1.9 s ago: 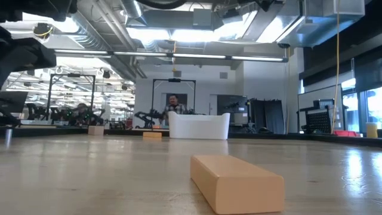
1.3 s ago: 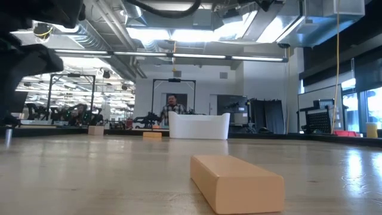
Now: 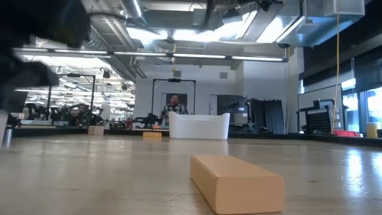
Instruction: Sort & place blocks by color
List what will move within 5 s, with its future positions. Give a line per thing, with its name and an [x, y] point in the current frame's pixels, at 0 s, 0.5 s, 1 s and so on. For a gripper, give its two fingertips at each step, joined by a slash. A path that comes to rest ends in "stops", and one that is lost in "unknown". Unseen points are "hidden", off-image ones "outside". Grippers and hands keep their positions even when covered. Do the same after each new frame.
robot's left gripper: outside outside outside outside outside outside outside [95, 24]/[106, 14] [92, 47]/[103, 43] [87, 73]/[99, 72] [94, 102]/[105, 101]
robot's right gripper: outside/[238, 3] outside/[238, 2] outside/[238, 2] outside/[237, 2] outside outside outside outside outside [230, 2]/[230, 6] [229, 10]/[229, 13]

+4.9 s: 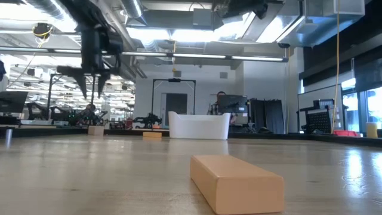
robot's left gripper: [88, 98]/[100, 98] [106, 100]/[117, 98] [99, 101]/[110, 100] [97, 102]/[108, 101] [91, 115]/[102, 115] [95, 121]/[105, 121] [93, 124]/[104, 123] [92, 125]/[103, 125] [93, 126]/[104, 125] [94, 126]/[103, 125] [102, 125]/[102, 125]
robot's right gripper: [229, 9]/[229, 12] [221, 23]/[222, 25] [198, 30]/[199, 32] [198, 35]/[198, 36] [198, 35]/[198, 36] [198, 35]/[198, 37] [200, 39]/[200, 41] [202, 42]/[202, 43] stops

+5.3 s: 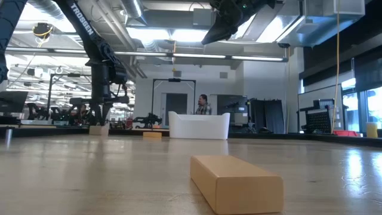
tan wooden block: [99, 131] [99, 131] [100, 131] [101, 131] [102, 131] [107, 131] [110, 131] [112, 131] [117, 131] [121, 132] [123, 132]
robot's left gripper: [104, 125]/[104, 125] [107, 114]/[107, 114] [100, 126]/[100, 126] [108, 124]/[108, 124] [104, 124]/[104, 124] [107, 127]/[107, 127] [114, 122]/[114, 122] [111, 126]/[111, 126] [116, 126]/[116, 126] [121, 126]/[121, 126] [124, 126]/[124, 126]

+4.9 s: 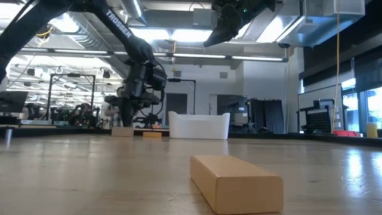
tan wooden block: [122, 132] [126, 132] [128, 132] [127, 132] [126, 132] [129, 132] stops
robot's left gripper: [126, 126]/[126, 126] [128, 127]/[128, 127] [132, 125]/[132, 125] [129, 126]/[129, 126] [126, 126]/[126, 126] [132, 126]/[132, 126] [141, 126]/[141, 126] [148, 81]/[148, 81] [140, 45]/[140, 45] [134, 38]/[134, 38] [111, 12]/[111, 12]
robot's right gripper: [204, 45]/[204, 46] [204, 45]/[204, 46] [204, 45]/[204, 46] [204, 45]/[204, 46] [204, 45]/[204, 46] [204, 45]/[204, 46] [208, 49]/[208, 49] [216, 43]/[215, 44] [212, 42]/[214, 43] [202, 24]/[204, 27] [173, 37]/[174, 40]

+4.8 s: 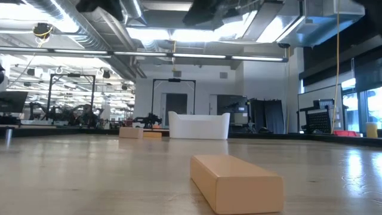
tan wooden block: [131, 133] [131, 133] [131, 133] [131, 133] [131, 133] [131, 133] [131, 133] [131, 133] [123, 133] [100, 134] [107, 134]
robot's left gripper: [123, 21]/[123, 21] [95, 9]/[95, 9] [88, 10]/[88, 10] stops
robot's right gripper: [184, 22]/[186, 26] [153, 62]/[155, 63] [128, 98]/[133, 100] [130, 112]/[136, 113] [131, 119]/[137, 120] [127, 120]/[134, 122] [128, 122]/[135, 123] [129, 124]/[134, 124] [123, 131]/[127, 132] [99, 128]/[101, 131] [105, 109]/[108, 112]

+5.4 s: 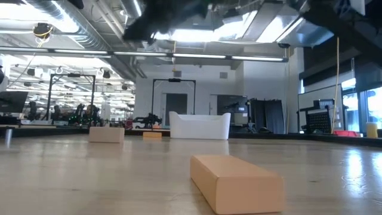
robot's left gripper: [83, 8]/[83, 8] [82, 8]/[82, 8] [90, 24]/[90, 24] [89, 21]/[89, 21] [87, 19]/[87, 19] [81, 20]/[80, 15] [94, 33]/[87, 18] [108, 84]/[98, 78] [112, 124]/[101, 124] [109, 144]/[97, 147] [108, 144]/[99, 147]
robot's right gripper: [125, 34]/[123, 40] [184, 12]/[179, 19] [217, 19]/[210, 27] [215, 25]/[210, 33] [192, 17]/[189, 24] [177, 7]/[175, 13] [176, 7]/[174, 13] [176, 7]/[174, 13] [181, 10]/[179, 17] stops

